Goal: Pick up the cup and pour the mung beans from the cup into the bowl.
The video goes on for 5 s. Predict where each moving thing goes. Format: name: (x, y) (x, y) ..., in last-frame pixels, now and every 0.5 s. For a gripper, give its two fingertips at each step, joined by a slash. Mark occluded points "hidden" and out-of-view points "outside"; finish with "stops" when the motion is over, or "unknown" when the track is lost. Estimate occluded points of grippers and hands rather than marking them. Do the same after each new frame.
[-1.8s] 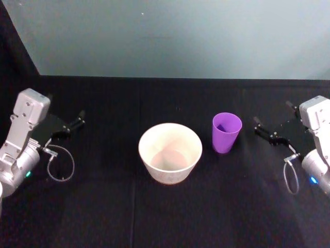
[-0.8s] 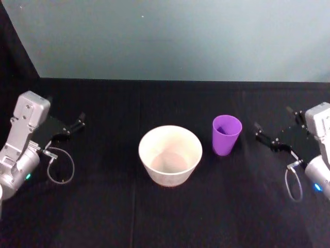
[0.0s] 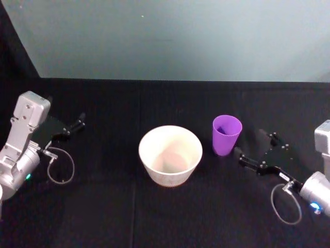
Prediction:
purple plastic cup: (226, 133) (226, 133) (226, 133) (226, 132) (228, 129) (236, 115) (244, 102) (256, 85) (261, 78) stops
right gripper: (236, 149)/(261, 131) (223, 143)/(247, 125) (218, 138)/(241, 120) (214, 134)/(236, 116) (213, 128)/(234, 110) (220, 113)/(242, 96) (227, 99)/(250, 82) (237, 82)/(261, 63) (241, 75)/(267, 54) (241, 73)/(267, 53) (241, 72)/(267, 52)

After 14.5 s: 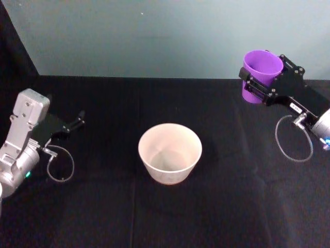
purple plastic cup: (261, 75) (261, 78) (265, 78) (265, 78) (245, 91) (226, 105) (213, 116) (208, 124) (207, 125) (208, 121) (210, 118)
mung beans: hidden hidden hidden hidden hidden hidden (220, 120) (214, 125) (210, 127) (207, 126) (203, 126)
right gripper: (241, 72)/(267, 51) (241, 74)/(267, 54) (244, 75)/(270, 54) (244, 75)/(270, 54) (227, 94)/(249, 70) (210, 112)/(227, 85) (199, 127)/(211, 98) (196, 135)/(202, 106) (195, 137)/(197, 109) (195, 135)/(194, 108) (195, 134)/(192, 107)

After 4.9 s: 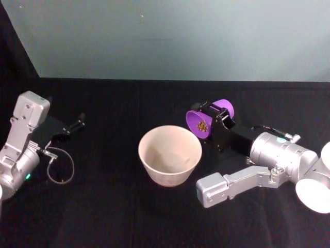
purple plastic cup: (210, 118) (209, 117) (207, 116) (204, 113) (204, 112) (205, 110) (210, 110) (230, 96) (246, 104) (248, 105) (249, 112)
mung beans: (204, 126) (200, 127) (192, 134) (177, 147) (169, 157) (168, 160) stops
right gripper: (195, 134)/(192, 107) (196, 133)/(191, 108) (195, 132)/(189, 107) (193, 131)/(185, 107) (193, 129)/(183, 107) (194, 128)/(183, 106) (199, 127)/(190, 102) (214, 107)/(229, 77) (229, 106)/(250, 84) (231, 106)/(253, 86) (232, 112)/(254, 93)

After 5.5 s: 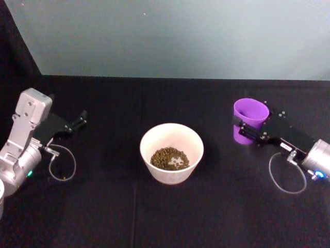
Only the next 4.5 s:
purple plastic cup: (250, 120) (233, 140) (229, 144) (226, 146) stops
right gripper: (234, 119)/(255, 101) (219, 139)/(238, 120) (215, 143)/(234, 124) (212, 146)/(232, 127) (210, 148)/(230, 128) (211, 148)/(230, 127) (210, 150)/(229, 126) (215, 142)/(235, 117) (233, 125)/(256, 103) (262, 109)/(291, 95)

